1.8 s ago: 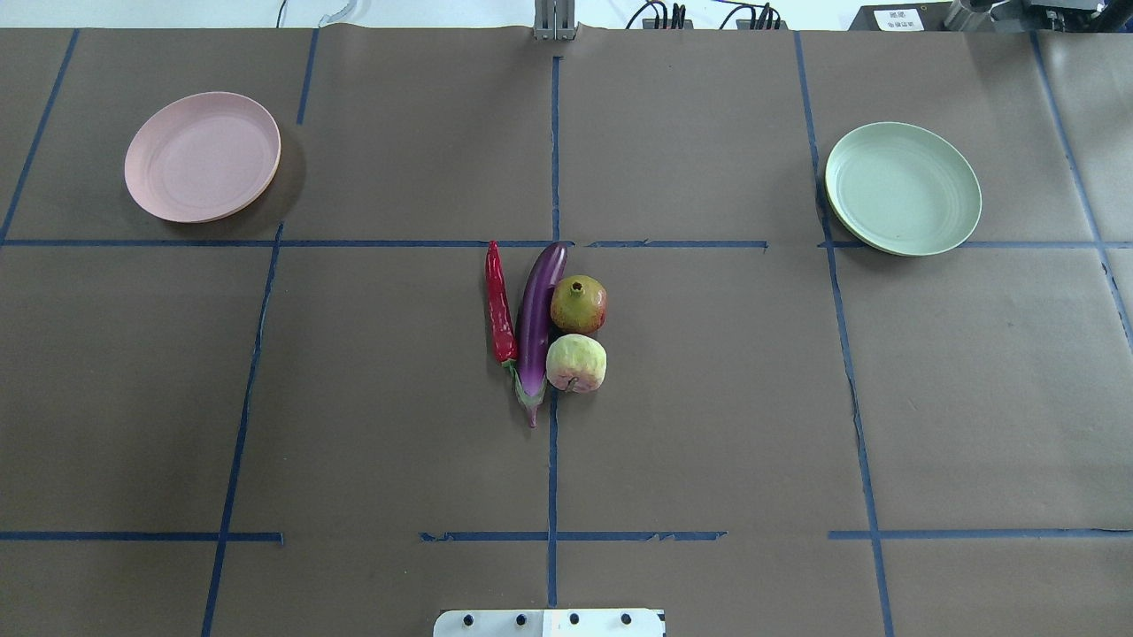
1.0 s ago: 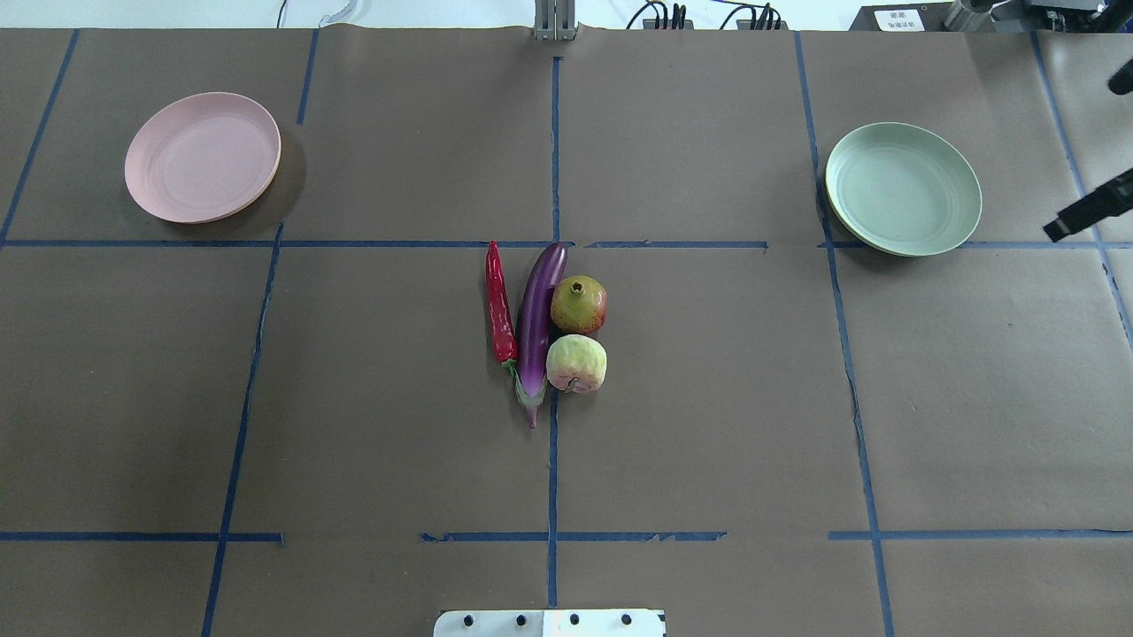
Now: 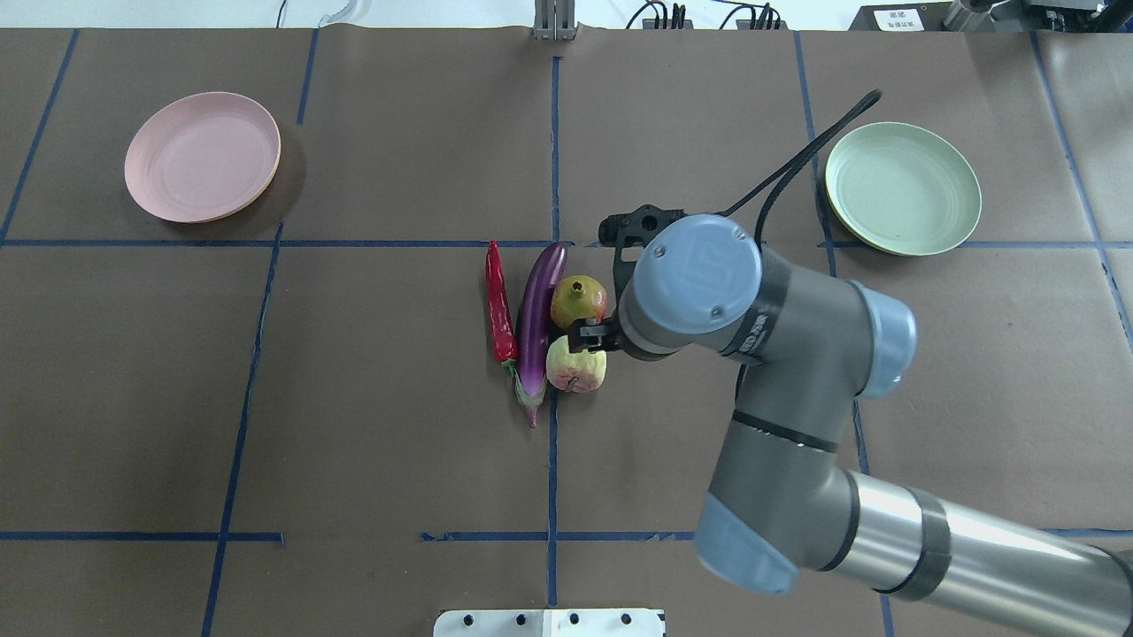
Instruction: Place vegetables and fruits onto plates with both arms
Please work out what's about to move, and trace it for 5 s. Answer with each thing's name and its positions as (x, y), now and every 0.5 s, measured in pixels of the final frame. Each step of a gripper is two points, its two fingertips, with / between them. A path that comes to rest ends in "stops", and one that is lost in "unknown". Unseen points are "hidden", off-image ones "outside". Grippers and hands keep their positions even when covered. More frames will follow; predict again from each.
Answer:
pale green-pink peach: (575, 363) (575, 363) (575, 363) (572, 363) (588, 354) (675, 289) (801, 213) (905, 196) (940, 205) (940, 214) hidden
robot's right gripper: (594, 344)/(666, 336) (544, 365)/(613, 360) (542, 364)/(609, 360) (543, 360)/(603, 355) (540, 357)/(599, 353) (628, 288)/(691, 281) (770, 196)/(826, 181) (886, 195)/(932, 177) (922, 211)/(965, 195) (895, 191)/(951, 177) (795, 174)/(854, 169)

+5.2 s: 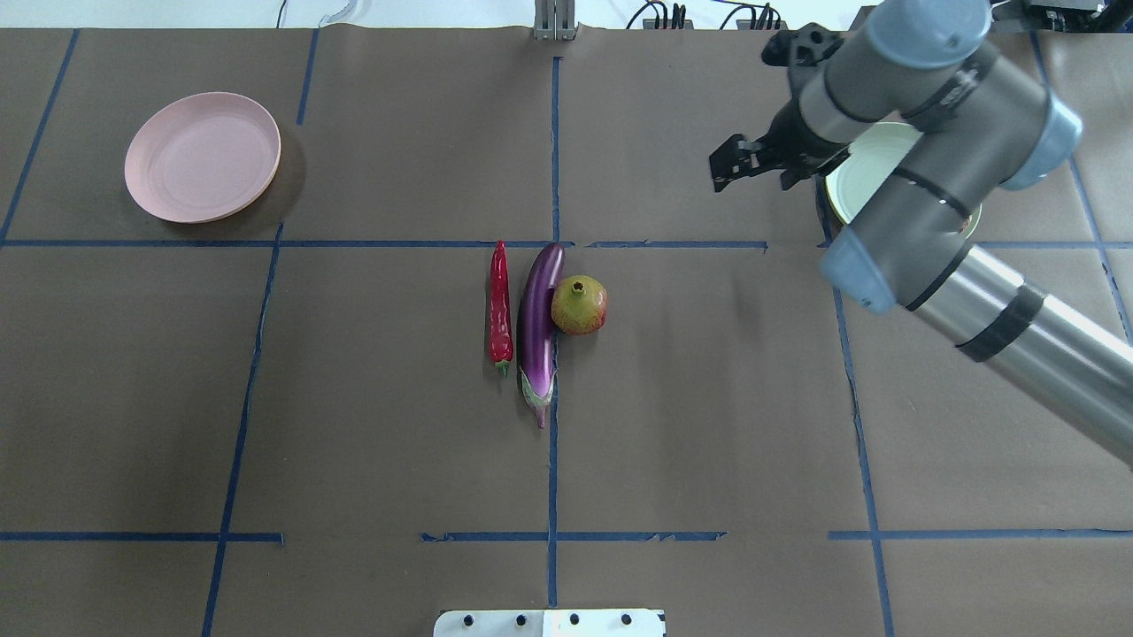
green-red pomegranate: (579, 304) (579, 304) (579, 304) (579, 304) (587, 282) (688, 197) (834, 153) (855, 177) (875, 201) (882, 209) (881, 209)
robot's right gripper: (719, 186)/(780, 184) (556, 253)/(624, 255) (534, 293)/(601, 292) (544, 310)/(609, 304) (555, 291)/(609, 286) (663, 193)/(717, 182) (810, 161)/(858, 144) (851, 191)/(894, 175) (862, 208)/(911, 191) (863, 170)/(925, 153) (973, 151)/(1036, 133)

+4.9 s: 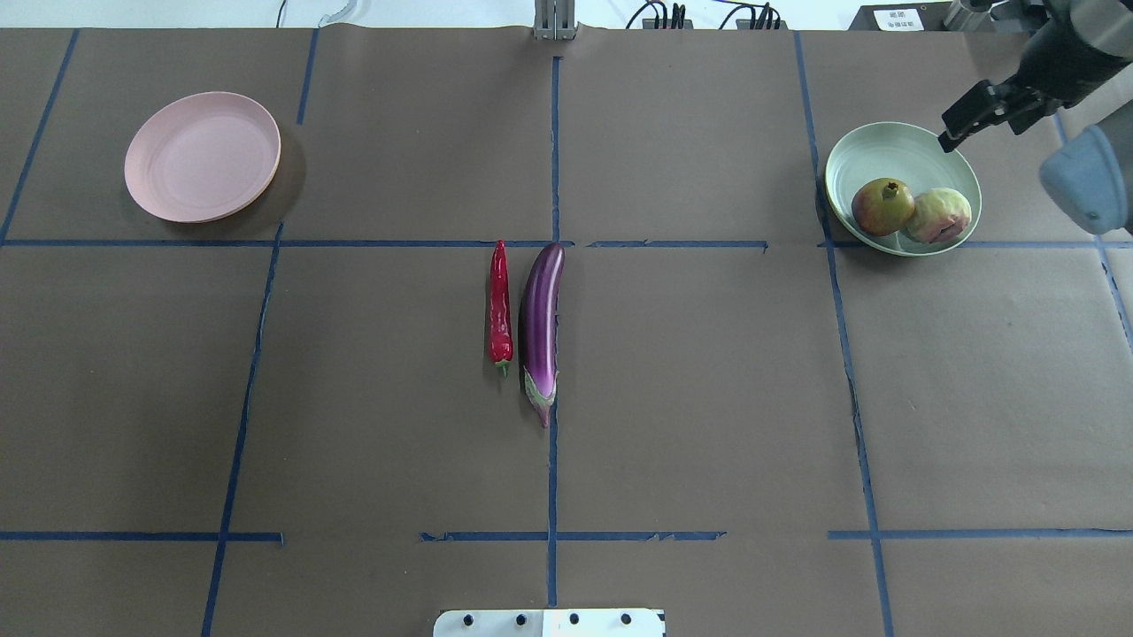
purple eggplant: (540, 331) (540, 331) (540, 331) (540, 331) (540, 331) (540, 331) (540, 331) (540, 331) (541, 330) (514, 294) (401, 191)
robot's left gripper: outside outside (142, 190)/(205, 201) (369, 274)/(437, 274) (509, 301)/(573, 296) (533, 315)/(587, 311) (528, 309)/(580, 305) (513, 308)/(565, 303) (519, 316)/(560, 312) (526, 293)/(550, 291) (379, 165)/(398, 164)
robot's right gripper: (945, 148)/(1009, 131) outside outside outside stops

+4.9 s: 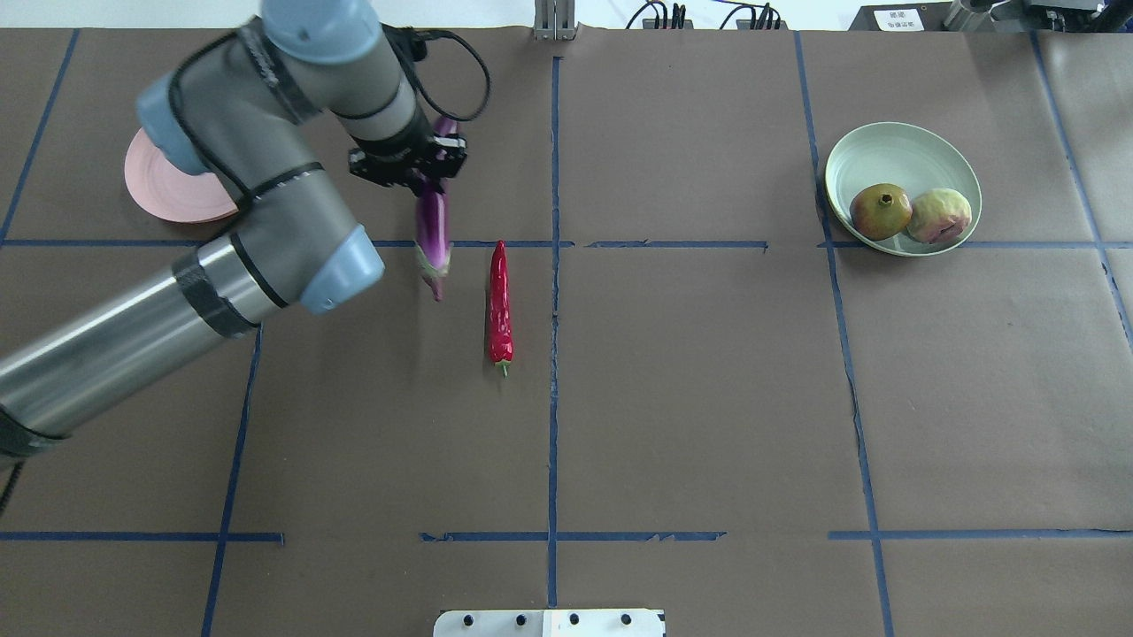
purple eggplant: (434, 203) (249, 133) (205, 139) (199, 152) stops
red chili pepper: (499, 311) (499, 311) (499, 311) (499, 311) (499, 311) (499, 311) (499, 311) (497, 291) (414, 203) (285, 133) (225, 138)
robot's left gripper: (418, 189)/(436, 187) (229, 110)/(245, 111) (192, 141)/(215, 144) (181, 127)/(245, 135) (301, 187)/(370, 184) (427, 305)/(493, 299) (472, 346)/(532, 338) (490, 339)/(512, 336) (421, 248)/(443, 244) (257, 163)/(281, 165) (200, 171)/(222, 176)

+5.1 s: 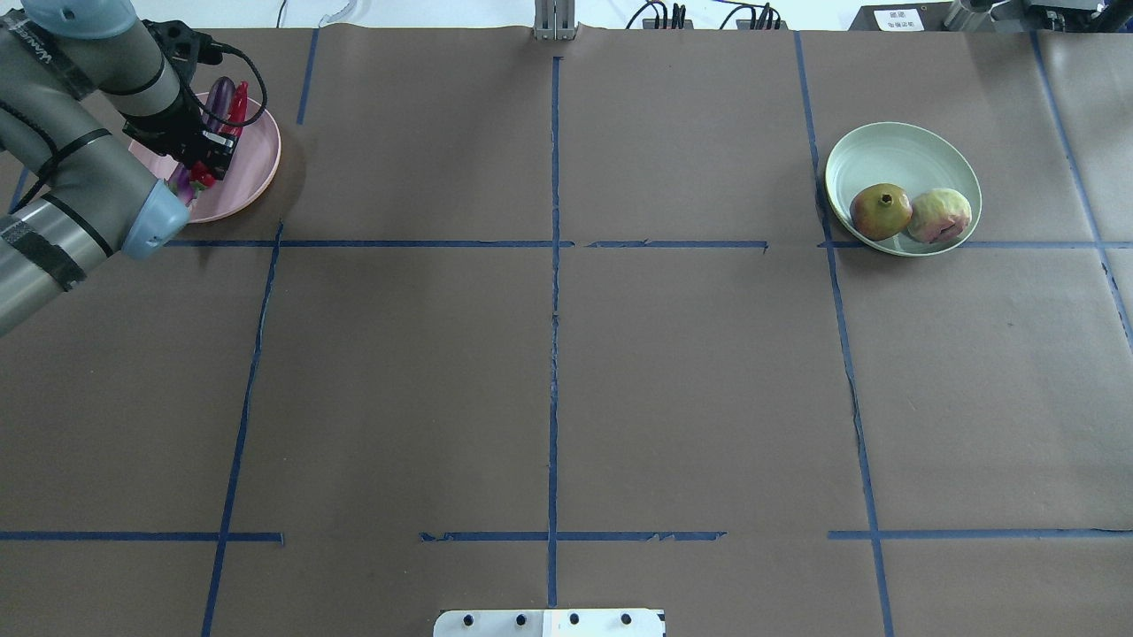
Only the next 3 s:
red chili pepper: (221, 140) (240, 156) stops
robot's left gripper: (200, 172)/(222, 177) (156, 154)/(212, 164) outside/(42, 135) outside outside outside outside

